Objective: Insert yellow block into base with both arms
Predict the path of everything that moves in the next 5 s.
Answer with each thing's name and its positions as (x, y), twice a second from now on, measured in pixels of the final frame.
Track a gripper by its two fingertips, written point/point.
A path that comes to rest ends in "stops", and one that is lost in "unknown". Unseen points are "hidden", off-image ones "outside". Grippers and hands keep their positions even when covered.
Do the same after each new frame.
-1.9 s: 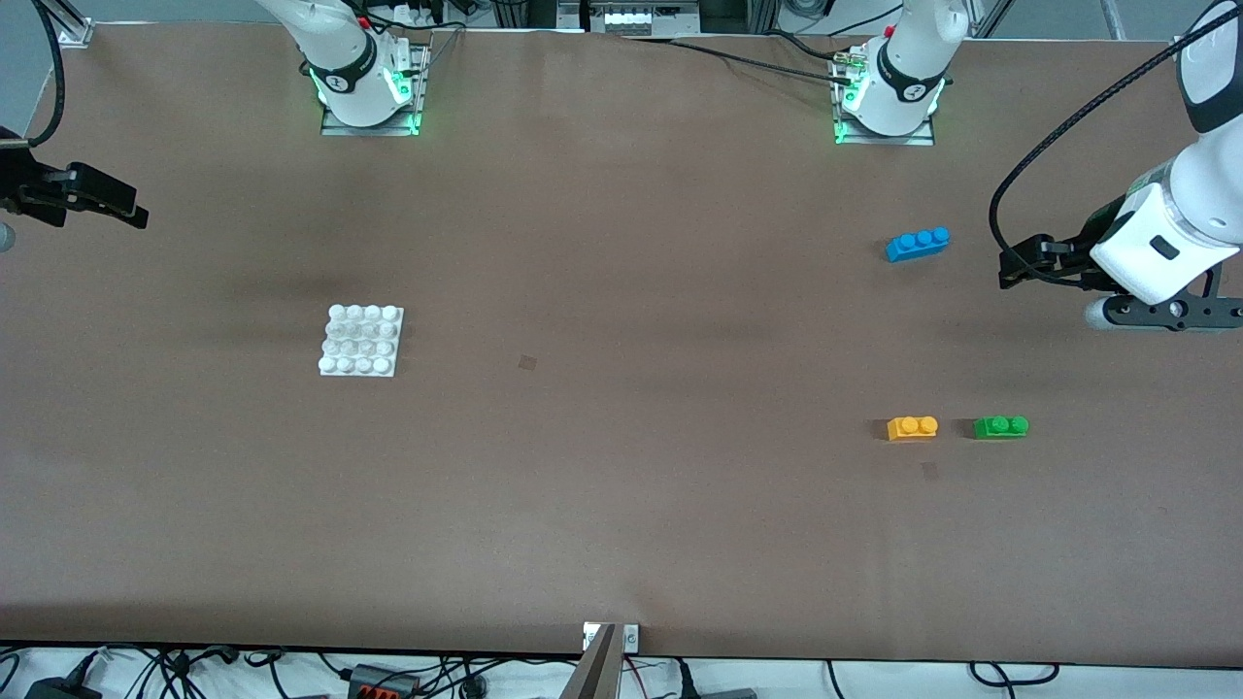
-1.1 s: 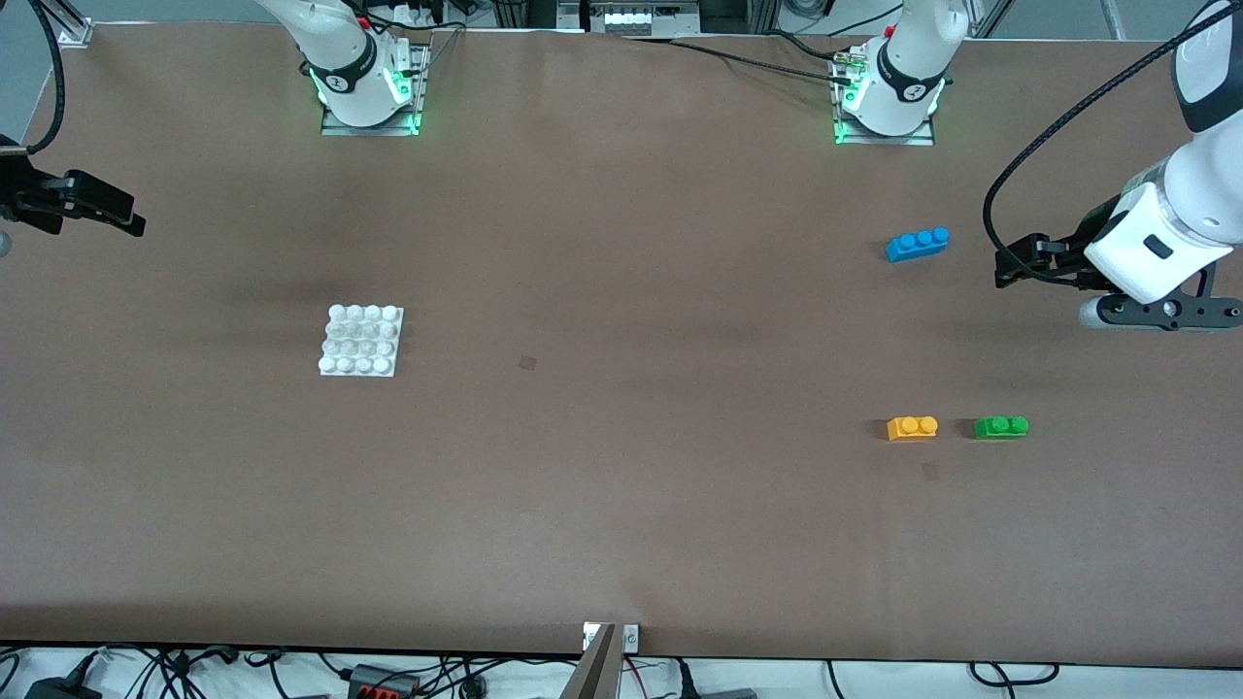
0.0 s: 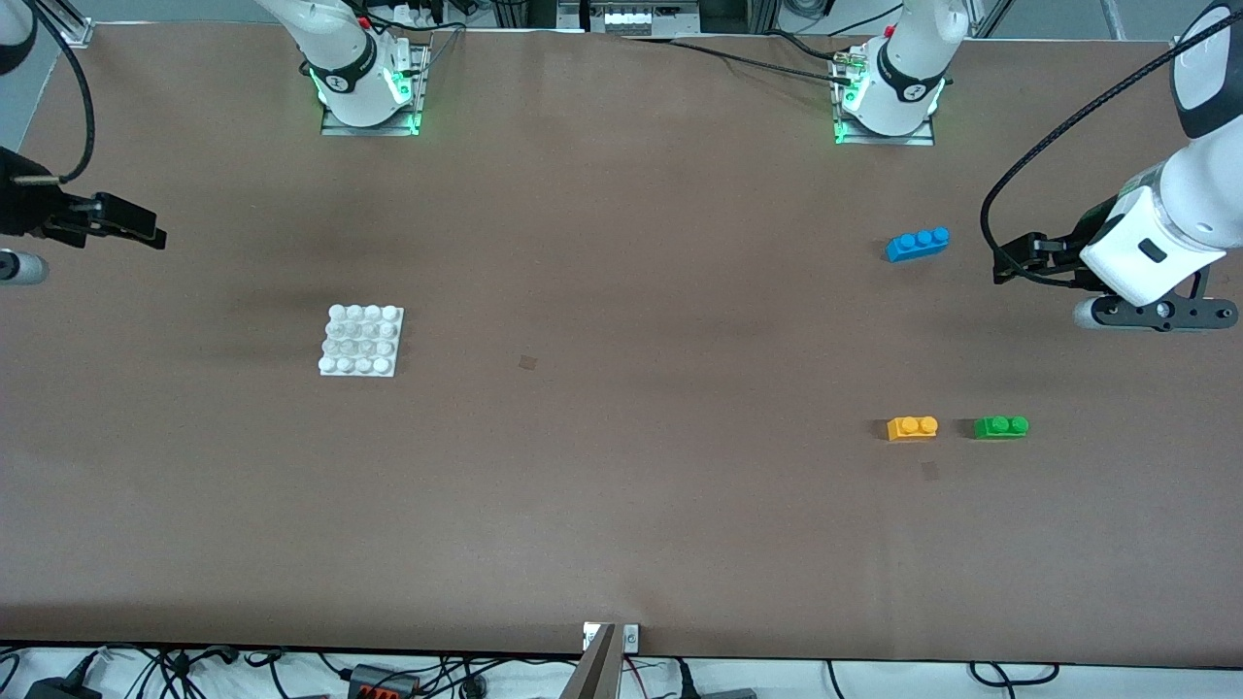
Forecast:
white studded base: (361, 340) (361, 340) (361, 340) (361, 340) (361, 340) (364, 341) (376, 340) (398, 334) (476, 330) (524, 327) (545, 325)
robot's left gripper: (996, 277)/(1071, 279) (991, 280)/(1065, 283) (955, 351)/(1020, 353) (924, 407)/(982, 408) (903, 421)/(958, 422) (892, 424)/(944, 425) (892, 428)/(945, 429) (889, 425)/(941, 427) stops
robot's right gripper: (88, 240)/(161, 241) (186, 273)/(247, 273) (269, 312)/(316, 317) (315, 329)/(360, 331) (320, 329)/(365, 331) (329, 329)/(358, 331) (330, 330)/(353, 332) (357, 328)/(380, 327) (429, 328)/(453, 325) (509, 320)/(532, 316) (537, 318)/(560, 315)

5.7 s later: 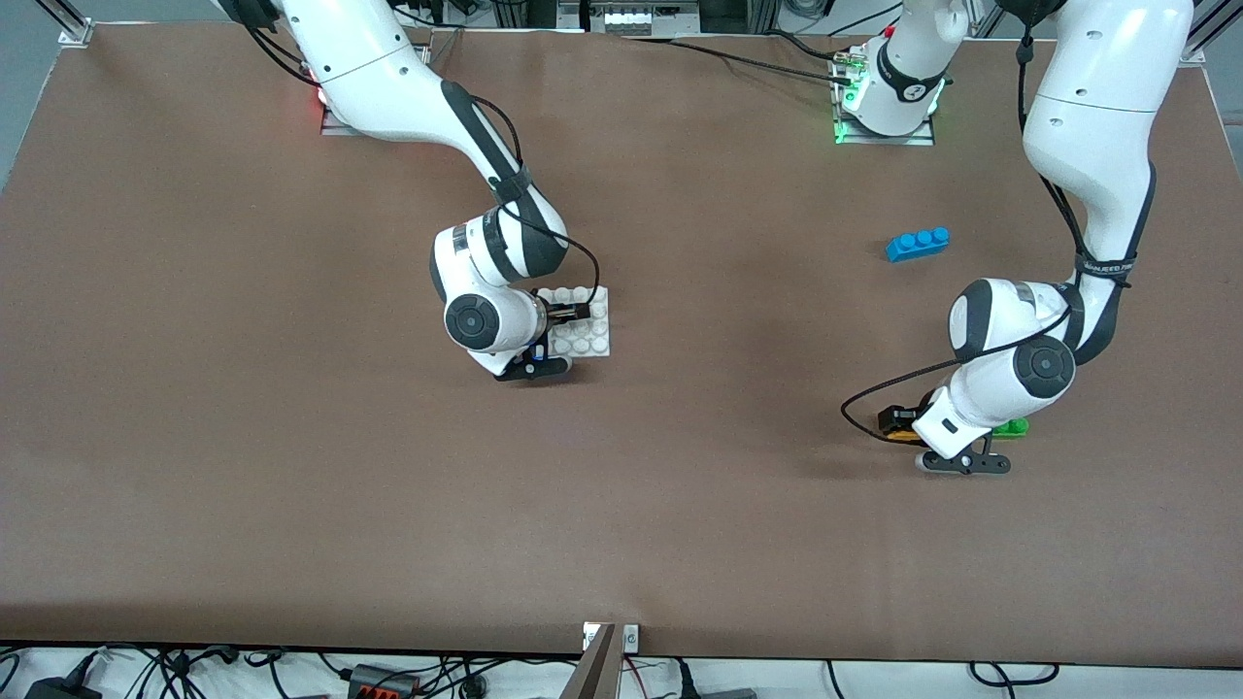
white studded base: (573, 322) (573, 322) (589, 322) (631, 323) stops
yellow block: (907, 427) (907, 427) (907, 427) (908, 427) (908, 424) (895, 410) (866, 396) hidden (660, 309) (655, 316) (650, 313)
robot's left gripper: (884, 430)/(928, 433) (887, 431)/(924, 433) (887, 432)/(924, 434) (889, 433)/(926, 437) (892, 425)/(930, 430) (882, 410)/(922, 417) (820, 388)/(860, 395) (712, 336)/(752, 342) (641, 304)/(679, 312) (637, 316)/(674, 324) (632, 311)/(667, 319)
robot's right gripper: (537, 318)/(560, 315) (541, 318)/(565, 315) (547, 319)/(570, 316) (597, 319)/(621, 316) (605, 316)/(630, 312) (602, 315)/(634, 309) (422, 316)/(483, 313) (220, 270)/(293, 266) (133, 243)/(203, 235) (101, 234)/(178, 228) (47, 219)/(130, 216)

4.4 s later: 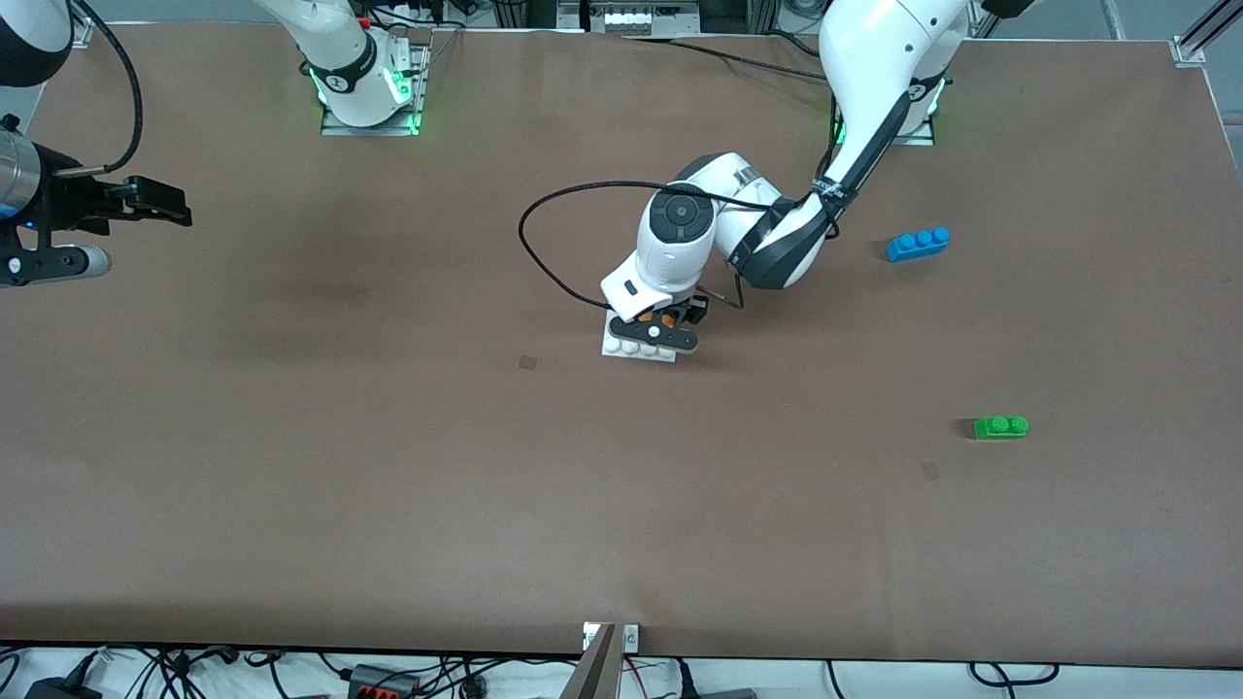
robot's left gripper: (635, 314)/(671, 322) (634, 313)/(669, 321) (632, 309)/(666, 317) (629, 308)/(664, 316) (625, 305)/(660, 312) (625, 306)/(660, 312) (623, 308)/(658, 314) (625, 310)/(660, 316) (632, 324)/(683, 329) (710, 360)/(767, 357) (841, 342)/(907, 336)
robot's right gripper: (109, 228)/(185, 219) (46, 223)/(128, 221) (56, 228)/(138, 225) stops

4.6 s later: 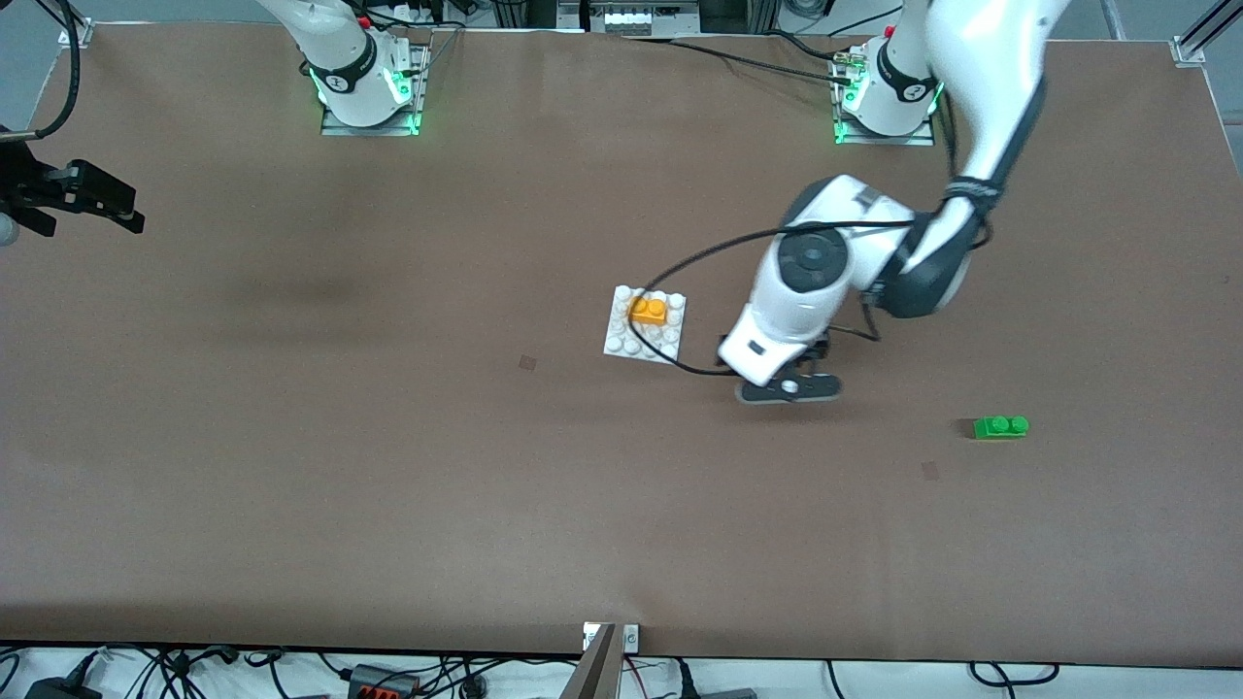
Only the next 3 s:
robot's left gripper: (736, 365)/(795, 362) (859, 330)/(927, 323) (974, 254)/(1054, 245) (967, 262)/(1042, 253) (986, 264)/(1063, 256) (997, 268)/(1074, 261) (1017, 271)/(1095, 267)

